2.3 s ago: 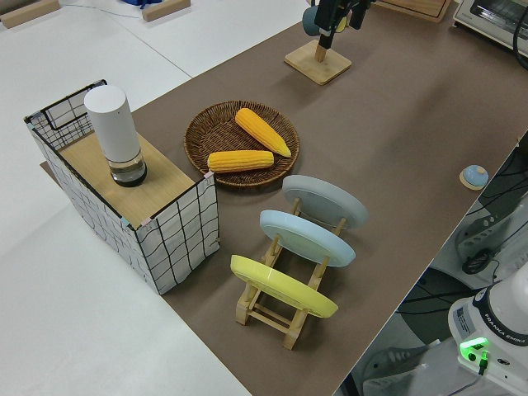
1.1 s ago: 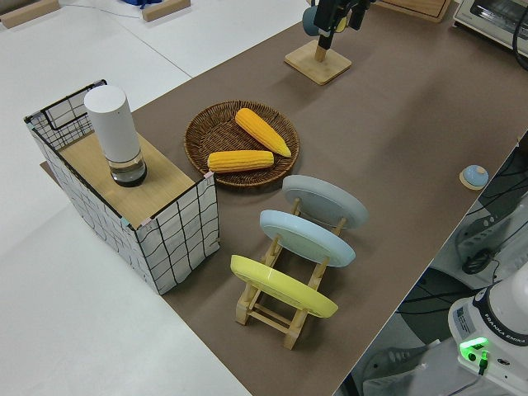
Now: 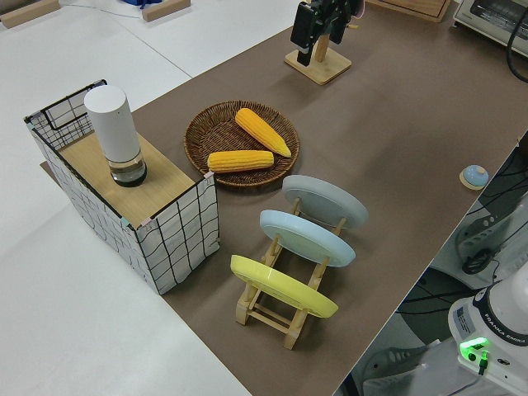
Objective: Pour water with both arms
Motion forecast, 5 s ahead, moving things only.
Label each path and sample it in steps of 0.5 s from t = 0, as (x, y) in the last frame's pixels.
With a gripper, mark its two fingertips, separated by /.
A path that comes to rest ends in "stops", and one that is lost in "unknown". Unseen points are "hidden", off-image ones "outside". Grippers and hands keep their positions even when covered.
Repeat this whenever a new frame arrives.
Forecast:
robot's left gripper: (333, 42)/(304, 62) (309, 55)/(277, 76) (285, 70)/(249, 91) (261, 90)/(220, 112) (228, 123)/(181, 150) (179, 130)/(128, 160) (154, 128)/(106, 157) (141, 130)/(97, 158) (140, 134)/(97, 162) (131, 138)/(103, 156) (131, 138)/(103, 156)
robot's right gripper: outside outside outside outside outside outside outside/(353, 0) outside outside outside outside

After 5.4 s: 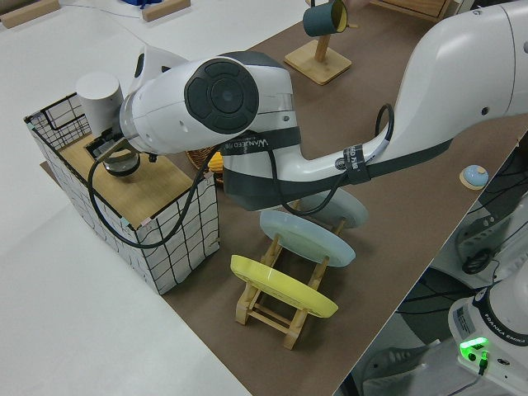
white bottle with clear base: (109, 124) (105, 111) (117, 88) (134, 61) (167, 60) (203, 65) (240, 68) (281, 67) (308, 69) (314, 74) (320, 79)
robot's left gripper: (125, 126)/(95, 145) (121, 117)/(91, 136) (130, 89)/(99, 108) (150, 64)/(121, 83) (183, 65)/(156, 86) (217, 74)/(194, 96) (253, 71)/(234, 91) (294, 65)/(277, 83) (321, 71)/(306, 88) (325, 71)/(312, 88) (327, 80)/(314, 96)
robot's right gripper: outside outside outside outside outside outside outside outside/(457, 0) (445, 18)/(444, 18) (429, 48)/(428, 48) (409, 93)/(408, 93)

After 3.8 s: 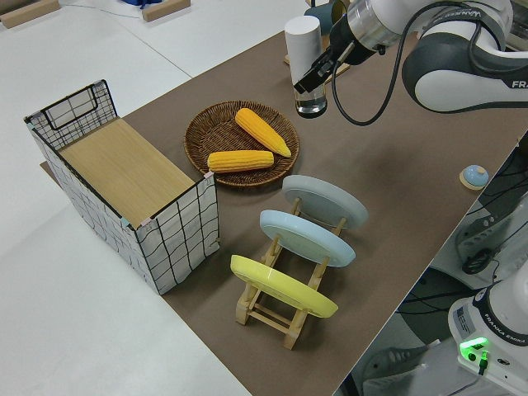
white bottle with clear base: (306, 67) (312, 72) (318, 77) (322, 81) (321, 85) (321, 88) (320, 92) (326, 91) (333, 90) (341, 89) (367, 93)
pink mug: hidden hidden hidden (386, 107) (378, 125) (373, 129) (369, 126) stops
robot's left gripper: (312, 71)/(296, 89) (325, 71)/(311, 87) (326, 76)/(313, 92) (330, 89)/(317, 105) (329, 88)/(316, 104) (325, 96)/(312, 112) (325, 96)/(312, 112) (325, 97)/(313, 113) (326, 96)/(313, 112) (345, 94)/(331, 108) (371, 96)/(357, 109)
robot's right gripper: (452, 7)/(452, 7) (436, 38)/(435, 39) (415, 79)/(415, 79) (400, 103)/(399, 103) (391, 119)/(390, 120) (385, 119)/(384, 120) (382, 117)/(381, 117) (386, 115)/(376, 118) (399, 92)/(380, 99) (414, 42)/(406, 56) outside/(424, 16)

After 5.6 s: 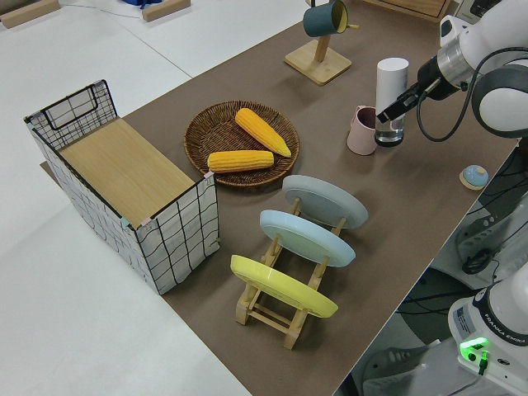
white bottle with clear base: (391, 102) (402, 110) (411, 118) (410, 127) (409, 132) (406, 131) stops
robot's left gripper: (395, 107)/(380, 120) (408, 116)/(393, 127) (416, 122)/(401, 133) (418, 131)/(403, 142) (419, 136)/(404, 147) (416, 135)/(401, 146) stops

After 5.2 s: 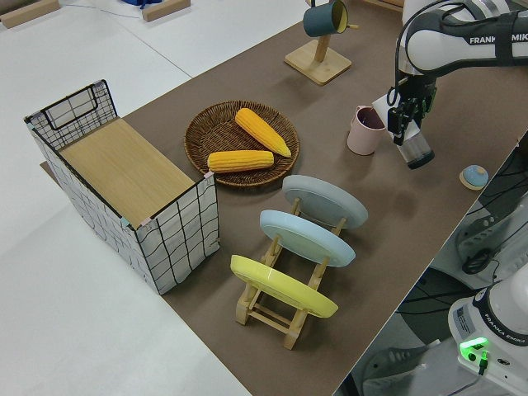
white bottle with clear base: (403, 131) (403, 130) (403, 128) (401, 126) (398, 123) (392, 123) (361, 103) (325, 78) (278, 65) (217, 70) (155, 75)
robot's left gripper: (413, 133)/(398, 144) (413, 132)/(399, 143) (414, 132)/(399, 143) (411, 124)/(396, 135) (408, 129)/(392, 140) (402, 129)/(387, 140) (376, 124)/(363, 137) (331, 86)/(318, 100) (269, 41)/(253, 56) (196, 39)/(174, 56) (147, 81)/(119, 101)

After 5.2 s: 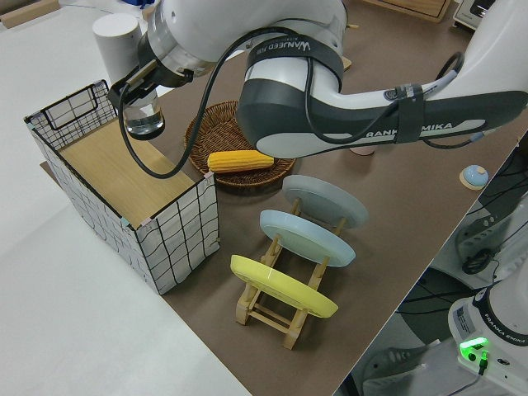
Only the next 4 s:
white bottle with clear base: (130, 77) (120, 105) (111, 131) (112, 133) stops
robot's left gripper: (130, 95)/(101, 115) (124, 124)/(96, 144) (126, 131)/(98, 150) (129, 119)/(87, 147) (129, 119)/(86, 148) (152, 129)/(111, 161) (179, 115)/(137, 146) (235, 70)/(199, 99) (294, 41)/(263, 65)

